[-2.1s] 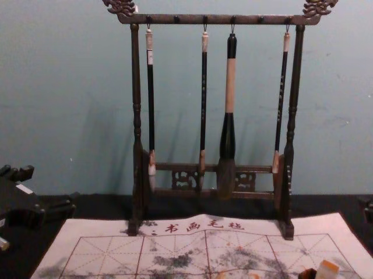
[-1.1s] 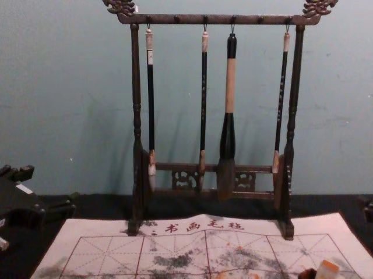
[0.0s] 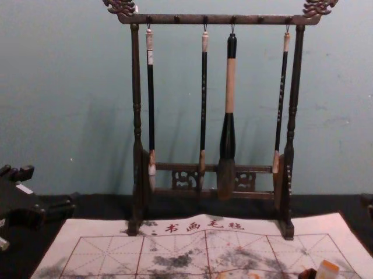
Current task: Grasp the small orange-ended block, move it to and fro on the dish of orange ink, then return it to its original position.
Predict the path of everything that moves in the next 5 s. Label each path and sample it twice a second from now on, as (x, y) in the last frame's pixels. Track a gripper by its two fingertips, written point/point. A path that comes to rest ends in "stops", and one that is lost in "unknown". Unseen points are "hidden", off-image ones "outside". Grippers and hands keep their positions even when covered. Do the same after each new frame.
small orange-ended block: (326, 272) (326, 272) (326, 272) (326, 272) (326, 272) (326, 272) (327, 272) (328, 272) (330, 272) (330, 261) (330, 242)
robot's right gripper: (366, 198)/outside (370, 200)/outside (345, 253)/outside outside/(355, 241) outside/(344, 246) outside/(343, 248) outside/(342, 249) (321, 278)/(336, 257) (330, 271)/(334, 265) (331, 269)/(334, 263) (333, 250)/(337, 246)

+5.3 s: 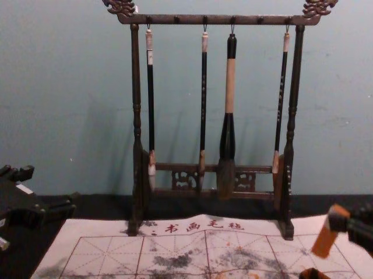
small orange-ended block: (329, 231) (288, 217) (253, 249) (237, 268) (225, 276) (219, 276) (227, 272) (245, 271) (249, 278) hidden (216, 271)
robot's right gripper: (335, 217)/(339, 213) (294, 196)/(298, 192) (252, 235)/(256, 229) (236, 272)/(239, 264) outside outside (224, 272)/(227, 266) (242, 275)/(245, 269) outside outside (211, 278)/(215, 272)

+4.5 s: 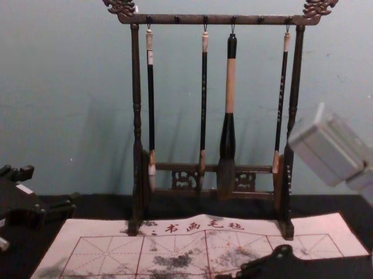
small orange-ended block: hidden (216, 271) (229, 270) (244, 274) hidden hidden (242, 272) (236, 273) (227, 275) (218, 277) (222, 275)
robot's right gripper: outside (211, 278)/(215, 272) (227, 272)/(231, 265) outside/(244, 273) outside outside/(221, 275) (231, 274)/(234, 268) outside outside outside outside/(225, 275)

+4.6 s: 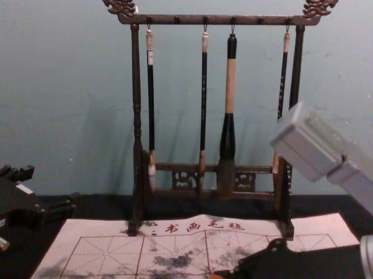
small orange-ended block: (216, 277) (224, 274) (233, 271) (254, 256) (288, 233) (303, 245) (318, 256) (323, 264) (323, 268) (323, 269) (332, 271)
robot's right gripper: outside outside/(227, 274) outside/(238, 276) (243, 250)/(246, 244) (298, 216)/(301, 211) (323, 226)/(326, 221) (324, 243)/(327, 238) (323, 257)/(327, 251) (322, 268)/(326, 263) (322, 269)/(325, 264) (319, 272)/(326, 261)

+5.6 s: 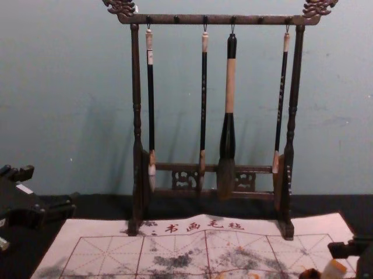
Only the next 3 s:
robot's right gripper: outside/(331, 251) (305, 248)/(336, 214) (354, 170)/outside outside outside stops

